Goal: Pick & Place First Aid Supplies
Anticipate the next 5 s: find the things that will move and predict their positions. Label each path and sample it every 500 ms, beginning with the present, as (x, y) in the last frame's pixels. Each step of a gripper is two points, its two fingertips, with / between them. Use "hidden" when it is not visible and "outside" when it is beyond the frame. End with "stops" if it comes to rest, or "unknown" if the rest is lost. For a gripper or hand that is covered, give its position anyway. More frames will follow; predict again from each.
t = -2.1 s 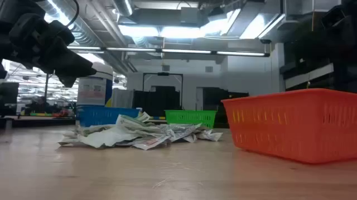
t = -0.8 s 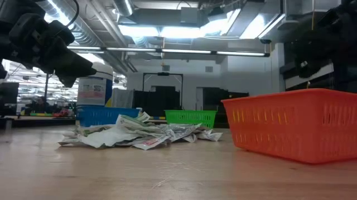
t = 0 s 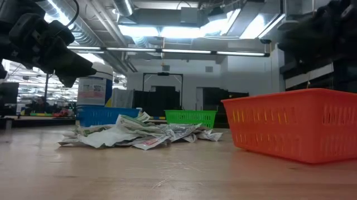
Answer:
small silver sachet: (190, 128) (190, 128) (190, 128) (190, 128) (190, 128) (190, 128) (189, 127) (192, 106) (195, 83) (197, 64) (190, 66)
yellow plastic basket: (259, 122) (259, 122) (259, 122) (259, 122) (259, 122) (256, 122) (253, 122) stops
robot's right gripper: (281, 49)/(276, 58) (241, 66)/(239, 66) (201, 77)/(201, 80) (195, 108)/(203, 115) (196, 129)/(206, 135) (189, 125)/(198, 132) (193, 128)/(193, 129) (196, 113)/(196, 113) (202, 83)/(202, 83) (207, 67)/(207, 67) (207, 73)/(207, 73)

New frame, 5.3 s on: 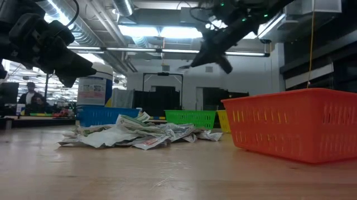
small silver sachet: (185, 67) (162, 75) (140, 83) (126, 88) hidden hidden hidden hidden hidden hidden hidden
small white sachet: (178, 127) (178, 127) (178, 127) (178, 127) (178, 127) (178, 127) (178, 127) (178, 127) (179, 127) (176, 124) (160, 106)
robot's right gripper: (189, 68)/(189, 68) (151, 67)/(151, 67) (135, 87)/(136, 87) (134, 88)/(137, 92) (146, 77)/(150, 82) (162, 87)/(164, 91) (180, 115)/(181, 115) (181, 123)/(182, 121) (180, 132)/(181, 130) (181, 131)/(181, 131) (163, 104)/(163, 104)

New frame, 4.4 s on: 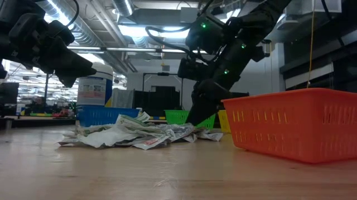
small white sachet: (180, 127) (163, 109) (144, 85) (125, 68) (118, 81) hidden hidden hidden hidden hidden hidden
robot's right gripper: (181, 132)/(181, 132) (167, 111)/(167, 111) (147, 75)/(147, 75) (132, 68)/(132, 68) (123, 84)/(123, 84) (123, 87)/(126, 87) (136, 77)/(139, 79) (148, 82)/(149, 84) (171, 100)/(171, 101) (173, 111)/(173, 112) (172, 127)/(175, 128)

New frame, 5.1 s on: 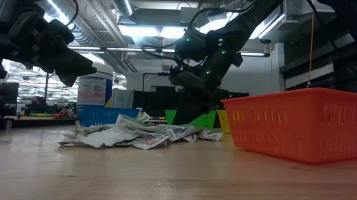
white printed wipe packet: (168, 127) (170, 126) (171, 125) (172, 124) (175, 77) (172, 44) (158, 40) (136, 48) (119, 75) hidden hidden
robot's right gripper: (172, 129)/(175, 130) (173, 129)/(174, 130) (172, 131)/(174, 131) (171, 127)/(171, 127) (169, 75)/(169, 75) (170, 41)/(170, 41) (160, 44)/(160, 44) (136, 53)/(136, 53) (117, 79)/(117, 79) (115, 80)/(119, 85) (126, 83)/(130, 88)

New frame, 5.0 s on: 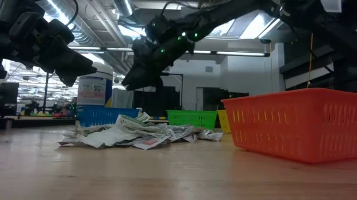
white and green bandage packet: (153, 127) (153, 127) (153, 127) (153, 127) (153, 127) (152, 127) (152, 127) (157, 117) (169, 84) (181, 79) (188, 87)
robot's right gripper: (126, 83)/(130, 88) (150, 77)/(151, 81) (163, 106)/(162, 108) (164, 127)/(162, 126) (157, 124)/(156, 122) (159, 134)/(158, 131) (161, 136)/(161, 136) (171, 121)/(171, 121) (181, 79)/(181, 79) (193, 88)/(193, 88) (202, 96)/(203, 96)

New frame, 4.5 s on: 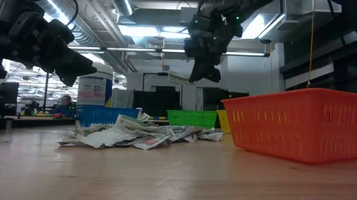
white and green bandage packet: (181, 79) (188, 87) (195, 95) hidden hidden hidden hidden hidden hidden hidden hidden
long white bandage packet: (118, 124) (118, 124) (118, 124) (118, 124) (118, 124) (118, 124) (117, 124) (116, 124) (113, 124) (109, 125) (114, 114)
robot's right gripper: (193, 88)/(193, 88) (202, 96)/(203, 96) (202, 95)/(203, 96) (193, 89)/(197, 94) (179, 76)/(181, 82) (159, 63)/(159, 72) (145, 97)/(149, 106) (136, 112)/(140, 119) (132, 111)/(135, 115) (129, 124)/(132, 127) (132, 113)/(132, 113)

